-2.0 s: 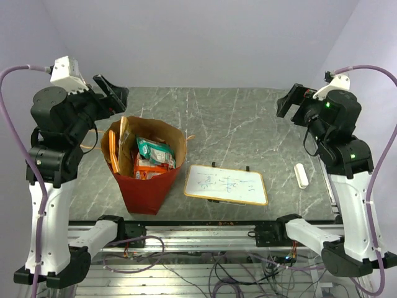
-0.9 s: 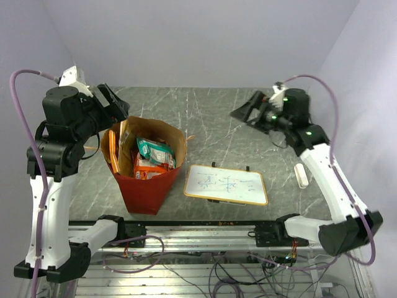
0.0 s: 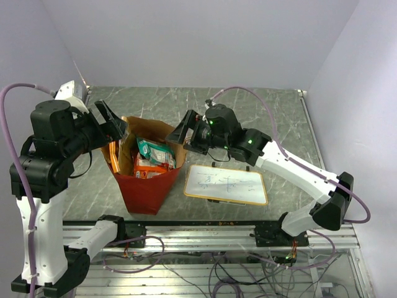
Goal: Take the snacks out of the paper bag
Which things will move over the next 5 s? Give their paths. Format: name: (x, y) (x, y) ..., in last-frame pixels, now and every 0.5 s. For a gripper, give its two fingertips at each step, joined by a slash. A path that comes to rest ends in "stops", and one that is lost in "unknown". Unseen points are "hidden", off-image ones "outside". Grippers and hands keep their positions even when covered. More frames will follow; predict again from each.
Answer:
red paper bag: (144, 163) (143, 163) (143, 162) (148, 161) (150, 160) (149, 160) (142, 146) (138, 130) (140, 126) stops
tan snack bag: (125, 147) (125, 147) (129, 147) (131, 147) (132, 147) (131, 146) (129, 130) (124, 114) (127, 110) (128, 111) (133, 112)
large orange snack bag: (115, 152) (115, 152) (115, 153) (118, 154) (120, 154) (120, 154) (116, 134) (113, 118) (119, 115) (122, 116) (126, 117)
teal Fox's candy bag: (156, 153) (156, 153) (155, 150) (157, 148) (158, 148) (158, 148) (153, 137) (145, 122) stops
small orange snack packet: (150, 168) (150, 169) (148, 166) (151, 164) (153, 164) (153, 164) (145, 150) (137, 134) (138, 131) (139, 132) (141, 132)
robot's left gripper: (103, 130)/(126, 123) (103, 132)/(126, 124) (107, 130)/(129, 121) (93, 145)/(114, 133) (80, 163)/(101, 147) (86, 151)/(94, 145) (90, 122)/(90, 122) (97, 95)/(97, 95) (115, 93)/(115, 93) (122, 97)/(122, 97) (123, 97)/(123, 97)
robot's right gripper: (167, 138)/(183, 146) (172, 133)/(173, 133) (168, 119)/(169, 119) (186, 115)/(187, 116) (188, 118)/(188, 118) (186, 119)/(187, 119) (183, 116)/(184, 116) (177, 114)/(178, 114) (194, 119)/(204, 118) (178, 90)/(197, 89) (144, 103)/(158, 106)

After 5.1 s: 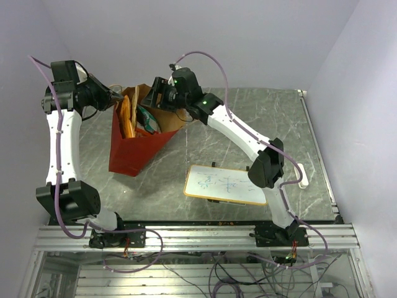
tan snack bag: (135, 112) (134, 112) (137, 113) (138, 114) (141, 115) (143, 114) (141, 107) (152, 92) (225, 74) (270, 122) (276, 130)
large orange snack bag: (127, 117) (126, 118) (129, 118) (129, 118) (131, 118) (131, 118) (131, 117) (134, 117) stops
teal Fox's candy bag: (148, 120) (148, 121) (150, 122) (150, 122) (152, 123) (153, 123) (160, 121) (161, 120) (161, 117) stops
small orange snack packet: (142, 132) (142, 132) (144, 133) (145, 133) (147, 133) (148, 133) (148, 130) stops
robot's left gripper: (123, 97)/(123, 97) (124, 98)/(124, 98) (125, 98)/(125, 98) (125, 99)/(125, 99) (126, 100)/(126, 100) (127, 101)/(127, 101) (123, 103)/(123, 103) stops
robot's right gripper: (142, 103)/(155, 107) (135, 113)/(147, 116) (138, 112)/(152, 115) (140, 105)/(151, 108) (139, 116)/(146, 118) (137, 118)/(138, 118) (135, 105)/(136, 105) (147, 72)/(148, 73) (234, 43)/(235, 43) (279, 112)/(280, 112) (275, 108)/(276, 109)

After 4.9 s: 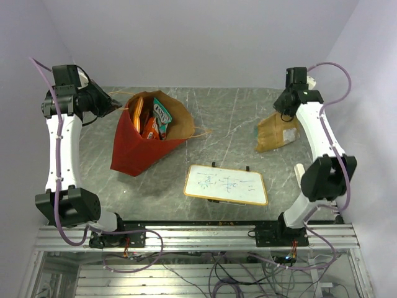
tan snack bag: (278, 131) (261, 124) stops
large orange snack bag: (137, 116) (136, 116) (136, 116) (138, 117) (138, 117) (138, 117) (139, 117) (138, 116) (158, 106) (225, 95) (262, 121)
robot's right gripper: (278, 110)/(279, 111) (243, 101)/(251, 108) (246, 98)/(259, 111) (188, 103)/(204, 110) (138, 115)/(150, 118) (132, 124)/(138, 126) (132, 123)/(132, 123) (134, 107)/(134, 107) (160, 70)/(161, 71) (231, 58)/(231, 58) (271, 98)/(271, 99)

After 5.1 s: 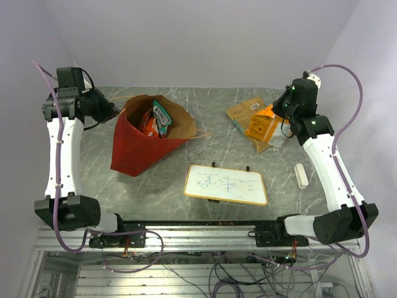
large orange snack bag: (268, 126) (278, 134) (274, 131) (269, 130) (263, 128) (261, 127) stops
teal Fox's candy bag: (161, 118) (162, 118) (163, 118) (163, 118) (163, 118) (163, 118) (164, 119) (164, 119) (165, 119) (168, 123) (169, 130)
small orange snack packet: (151, 129) (152, 129) (152, 129) (152, 129) (152, 129) (153, 129) (153, 129) (153, 129) (154, 130) (152, 134) (149, 141)
robot's left gripper: (121, 111)/(121, 111) (122, 112)/(122, 112) (122, 111)/(122, 111) (121, 111)/(121, 111) (122, 113)/(122, 113) (124, 112)/(124, 112) (126, 114)/(126, 114) (126, 112)/(126, 112) (126, 108)/(126, 108) (133, 98)/(133, 98) (130, 108)/(130, 108)
robot's right gripper: (275, 102)/(276, 103) (283, 110)/(284, 110) (266, 106)/(267, 106) (251, 106)/(251, 106) (242, 118)/(243, 118) (234, 112)/(245, 118) (241, 109)/(258, 118) (203, 124)/(220, 126) (197, 139)/(204, 141) (182, 152)/(182, 152) (186, 158)/(193, 157)

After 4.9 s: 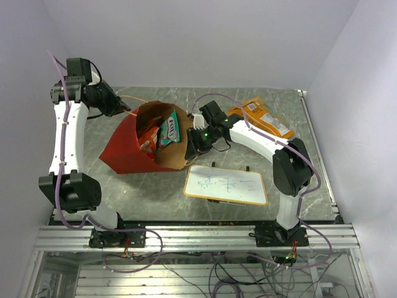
red Doritos bag: (148, 128) (148, 129) (148, 129) (148, 129) (148, 129) (148, 129) (147, 128) (152, 115) (195, 92) (249, 87) (255, 94)
robot's right gripper: (186, 158)/(190, 158) (183, 145)/(196, 142) (162, 130)/(176, 130) (146, 124)/(160, 130) (148, 127)/(156, 132) (152, 129)/(153, 130) (145, 116)/(146, 116) (148, 92)/(149, 92) (198, 66)/(199, 66) (252, 69)/(253, 69) (265, 79)/(266, 79)

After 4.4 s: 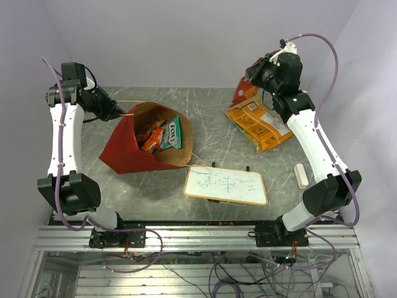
red Doritos bag: (249, 86) (254, 93) (259, 99) (258, 112) (260, 123) (263, 126) stops
robot's left gripper: (126, 113)/(126, 113) (126, 112)/(126, 112) (127, 111)/(127, 111) (129, 110)/(129, 110) (130, 110)/(130, 110) (131, 113)/(131, 113) (133, 116)/(133, 116) (134, 118)/(134, 118) stops
robot's right gripper: (248, 69)/(249, 70) (264, 78)/(265, 78) (269, 79)/(270, 79) (265, 105)/(266, 106) (264, 134)/(264, 135) (260, 139)/(262, 142) (234, 135)/(247, 140) (180, 151)/(191, 151) (177, 142)/(187, 143) (174, 139)/(184, 141) (173, 137)/(176, 137)

